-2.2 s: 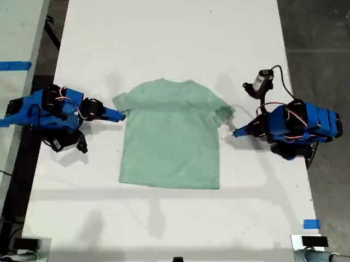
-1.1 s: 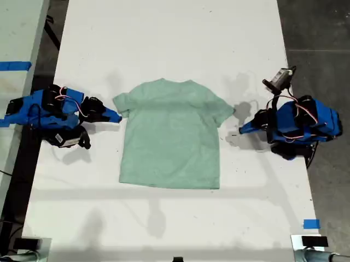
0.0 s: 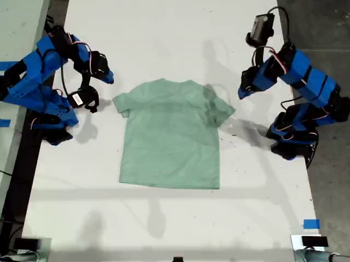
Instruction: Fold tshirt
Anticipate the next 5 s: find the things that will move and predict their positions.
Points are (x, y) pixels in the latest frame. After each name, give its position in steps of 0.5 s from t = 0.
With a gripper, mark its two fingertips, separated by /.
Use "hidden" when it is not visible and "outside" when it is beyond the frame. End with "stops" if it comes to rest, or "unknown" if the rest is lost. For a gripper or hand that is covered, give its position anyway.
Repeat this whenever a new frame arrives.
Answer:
green t-shirt: (172, 134) (172, 134) (172, 134) (172, 134) (172, 134) (176, 133) (180, 132) (176, 133) stops
robot's left gripper: (109, 80)/(110, 80) (107, 79)/(107, 79) (111, 79)/(111, 79) (116, 85)/(116, 85) (117, 92)/(117, 92) (117, 92)/(117, 92) (117, 93)/(117, 93) (117, 93)/(117, 93) (117, 94)/(117, 94) (117, 94)/(123, 94) (118, 86)/(132, 87)
robot's right gripper: (242, 94)/(242, 94) (240, 94)/(240, 94) (241, 101)/(231, 105) (239, 105)/(228, 109) (238, 106)/(227, 110) (235, 103)/(235, 104) (234, 99)/(234, 99) (201, 98)/(201, 99) (185, 98)/(176, 100) (198, 85)/(188, 87) (210, 96)/(201, 100)

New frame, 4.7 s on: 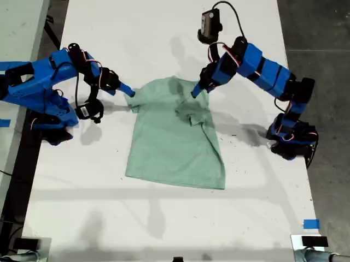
green t-shirt: (175, 134) (175, 134) (175, 134) (168, 129) stops
robot's left gripper: (115, 93)/(128, 94) (121, 85)/(136, 86) (123, 95)/(136, 98) (125, 93)/(126, 93) (134, 80)/(134, 80) (161, 86)/(161, 86) (169, 90)/(185, 94) (158, 95)/(176, 98) (149, 125)/(167, 129) (138, 132)/(156, 134) (138, 132)/(155, 135)
robot's right gripper: (206, 88)/(197, 91) (213, 98)/(204, 102) (222, 98)/(213, 101) (229, 101)/(220, 104) (229, 103)/(223, 105) (230, 103)/(225, 104) (230, 103)/(225, 105) (228, 113)/(219, 115) (225, 129)/(214, 134) (221, 143)/(210, 148) (219, 149)/(208, 154)

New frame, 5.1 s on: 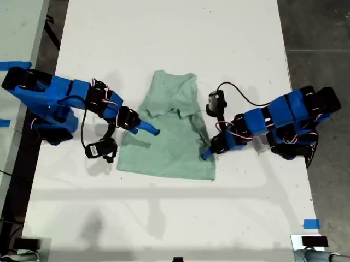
robot's left gripper: (137, 132)/(155, 135) (137, 132)/(154, 135) (137, 133)/(154, 135) (137, 133)/(154, 135) (135, 133)/(152, 135) (133, 133)/(149, 134) (132, 133)/(148, 133) (130, 133)/(145, 134) (121, 134)/(136, 135) (115, 145)/(129, 148) (115, 144)/(127, 147)
robot's right gripper: (218, 151)/(208, 156) (217, 152)/(215, 153) (217, 152)/(216, 152) (213, 147)/(212, 148) (190, 150)/(190, 150) (184, 143)/(171, 146) (193, 138)/(180, 142) (188, 157)/(178, 162) (199, 137)/(188, 141) (206, 131)/(196, 134) (205, 131)/(195, 134)

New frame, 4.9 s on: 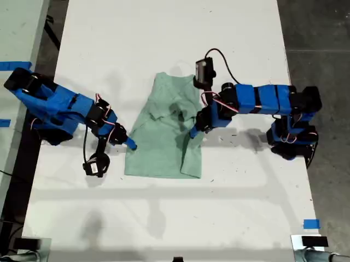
robot's left gripper: (115, 144)/(129, 148) (123, 145)/(134, 147) (127, 148)/(137, 149) (127, 147)/(128, 147) (128, 140)/(128, 140) (146, 144)/(147, 144) (163, 143)/(169, 144) (153, 141)/(170, 145) (145, 156)/(156, 158) (146, 169)/(157, 170) (144, 169)/(157, 170)
robot's right gripper: (206, 131)/(196, 134) (207, 131)/(197, 134) (211, 132)/(201, 134) (211, 132)/(202, 135) (212, 133)/(202, 136) (211, 133)/(202, 135) (213, 134)/(204, 136) (212, 137)/(203, 139) (203, 151)/(194, 154) (197, 165)/(183, 170) (200, 167)/(184, 171)

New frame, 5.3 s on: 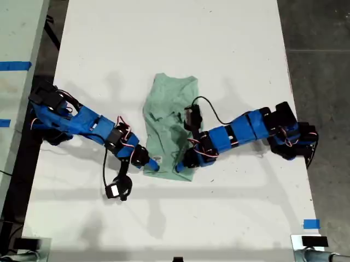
green t-shirt: (173, 127) (172, 127) (171, 129) (171, 138) (174, 123) (176, 112) stops
robot's left gripper: (142, 169)/(154, 171) (140, 169)/(148, 172) (143, 170)/(143, 170) (141, 181)/(141, 181) (147, 149)/(147, 149) (154, 102)/(154, 102) (147, 90)/(166, 90) (122, 69)/(136, 66) (119, 111)/(120, 111) (118, 120)/(118, 120) (118, 120)/(119, 120)
robot's right gripper: (198, 165)/(183, 170) (190, 166)/(178, 170) (185, 168)/(184, 169) (186, 178)/(185, 179) (188, 153)/(187, 153) (196, 111)/(195, 111) (203, 98)/(187, 99) (243, 87)/(231, 86) (245, 121)/(239, 120) (240, 133)/(240, 133) (205, 122)/(205, 122)

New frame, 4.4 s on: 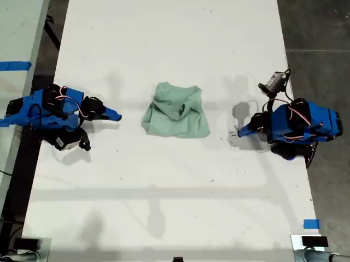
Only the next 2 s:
robot's right gripper: (241, 133)/(241, 133) (215, 123)/(215, 123) (181, 129)/(181, 129) (179, 124)/(179, 124) (192, 67)/(192, 67)

